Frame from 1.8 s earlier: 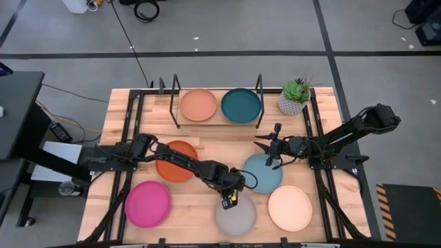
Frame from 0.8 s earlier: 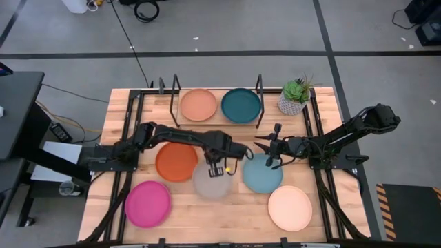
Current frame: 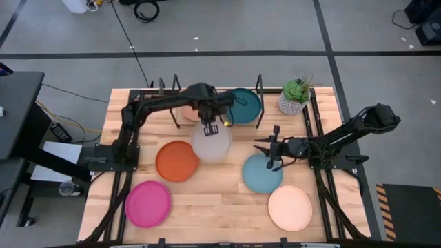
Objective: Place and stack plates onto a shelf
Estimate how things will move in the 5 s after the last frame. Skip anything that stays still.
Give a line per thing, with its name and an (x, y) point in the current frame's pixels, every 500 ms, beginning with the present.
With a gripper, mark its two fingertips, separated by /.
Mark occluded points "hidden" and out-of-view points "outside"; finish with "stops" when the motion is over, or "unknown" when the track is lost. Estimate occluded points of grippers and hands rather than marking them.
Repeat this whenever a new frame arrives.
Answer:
light grey plate: (212, 143) (208, 116) (205, 110) (201, 104) stops
robot's left gripper: (208, 119)/(208, 120) (200, 98)/(200, 98) (192, 87)/(192, 87) (189, 84)/(189, 84) (188, 87)/(189, 88) (190, 86)/(193, 90) (215, 110)/(216, 116) (233, 135)/(232, 142) (240, 157)/(238, 163) (243, 167)/(240, 172) (245, 176)/(241, 181)
robot's right gripper: (253, 145)/(254, 140) (253, 146)/(254, 142) (253, 146)/(254, 142) (253, 146)/(254, 142) (253, 146)/(254, 142) (253, 146)/(254, 142) (253, 146)/(254, 141) (253, 146)/(254, 141) (256, 136)/(258, 132) (259, 134)/(261, 130) (259, 135)/(260, 133)

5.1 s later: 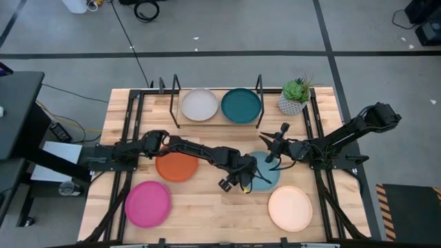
light blue plate: (260, 171) (252, 163) (239, 156) (224, 122) (204, 103) (197, 99) (200, 103) stops
robot's left gripper: (245, 177)/(241, 181) (240, 178)/(240, 178) (230, 172)/(229, 172) (219, 142)/(219, 143) (203, 118)/(203, 119) (203, 117)/(203, 117) (204, 116)/(205, 120) (206, 141)/(207, 146) (217, 164)/(216, 170) (216, 157)/(215, 162) (215, 153)/(215, 159)
robot's right gripper: (259, 135)/(260, 133) (259, 135)/(260, 133) (259, 135)/(260, 133) (258, 136)/(259, 134) (258, 137)/(259, 135) (258, 137)/(259, 135) (258, 137)/(259, 135) (255, 146)/(255, 144) (251, 154)/(251, 152) (251, 172)/(250, 169) (258, 184)/(257, 181)

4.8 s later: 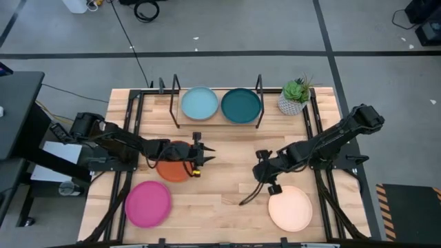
orange plate: (176, 161) (176, 161) (176, 161) (176, 161) (178, 158) (196, 154) (213, 138) (225, 116) (239, 107) stops
robot's left gripper: (216, 151)/(216, 157) (206, 158)/(207, 164) (198, 168)/(200, 173) (194, 172)/(196, 176) (189, 172)/(190, 175) (192, 179)/(192, 179) (204, 155)/(203, 156) (213, 134)/(213, 134) (227, 122)/(226, 122) (229, 119)/(229, 120) (230, 116)/(228, 119)
robot's right gripper: (258, 180)/(257, 178) (262, 183)/(261, 179) (260, 175)/(259, 171) (257, 170)/(256, 166) (257, 170)/(256, 166) (257, 170)/(257, 166) (262, 173)/(261, 169) stops

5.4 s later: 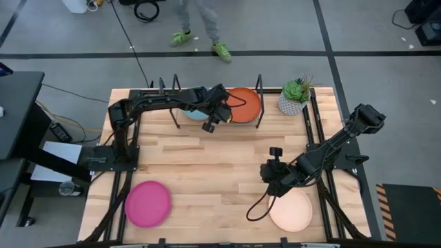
magenta plate: (147, 204) (147, 204) (147, 204) (147, 204) (147, 204) (147, 203) (151, 200) (167, 187) (184, 173) (201, 155) (217, 123)
robot's left gripper: (227, 115)/(225, 119) (211, 141)/(209, 145) (208, 169)/(206, 173) (192, 187)/(191, 193) (167, 189)/(167, 192) (159, 179)/(159, 185) (158, 182)/(156, 187) (158, 182)/(158, 183) (173, 159)/(173, 159) (190, 140)/(190, 140) (202, 109)/(202, 109)
robot's right gripper: (261, 172)/(261, 168) (260, 171)/(260, 166) (254, 166)/(253, 162) (250, 163)/(249, 159) (246, 161)/(245, 158) (245, 162)/(244, 158) (245, 163)/(244, 159) (245, 162)/(244, 159) (245, 159)/(245, 155) (248, 161)/(248, 157) (252, 165)/(252, 161)

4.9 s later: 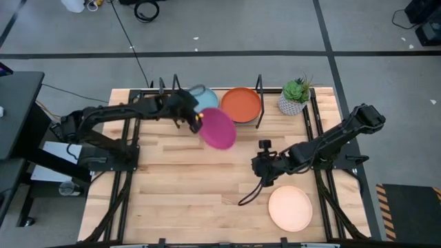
magenta plate: (216, 128) (220, 103) (214, 119) (214, 138) (215, 139) (216, 141) (217, 142) (217, 139) (217, 135) (218, 136) (219, 139)
robot's left gripper: (201, 116)/(201, 116) (204, 93)/(205, 93) (199, 108)/(199, 108) (200, 125)/(200, 125) (200, 126)/(200, 126) (202, 130)/(202, 130) (204, 129)/(205, 129) (205, 112)/(207, 116) (204, 107)/(206, 113) (203, 103)/(206, 111) (203, 108)/(206, 120)
robot's right gripper: (252, 164)/(252, 160) (251, 160)/(251, 156) (242, 153)/(241, 150) (239, 152)/(234, 149) (235, 158)/(230, 158) (231, 148)/(227, 148) (230, 149)/(228, 149) (231, 147)/(229, 147) (232, 148)/(231, 147) stops

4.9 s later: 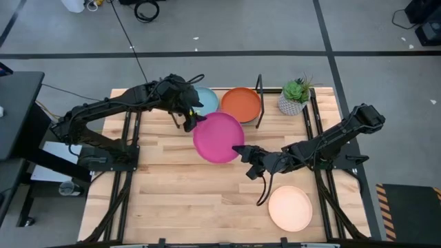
magenta plate: (218, 137) (219, 146) (220, 155) (220, 163) (222, 135) (224, 120) (219, 118) (228, 106) (238, 105) (240, 106) (242, 107)
robot's left gripper: (203, 105)/(206, 116) (204, 117)/(205, 127) (201, 103)/(203, 114) (203, 97)/(204, 111) (203, 116)/(203, 132) (197, 135)/(198, 150) (192, 144)/(193, 157) (190, 149)/(191, 161) stops
robot's right gripper: (234, 148)/(233, 148) (234, 148)/(233, 148) (234, 152)/(233, 152) (236, 152)/(234, 152) (239, 134)/(239, 132) (240, 129)/(239, 128) (234, 127)/(234, 126) (243, 115)/(243, 114) (250, 116)/(250, 114) (253, 117)/(252, 115) (253, 120)/(252, 115)

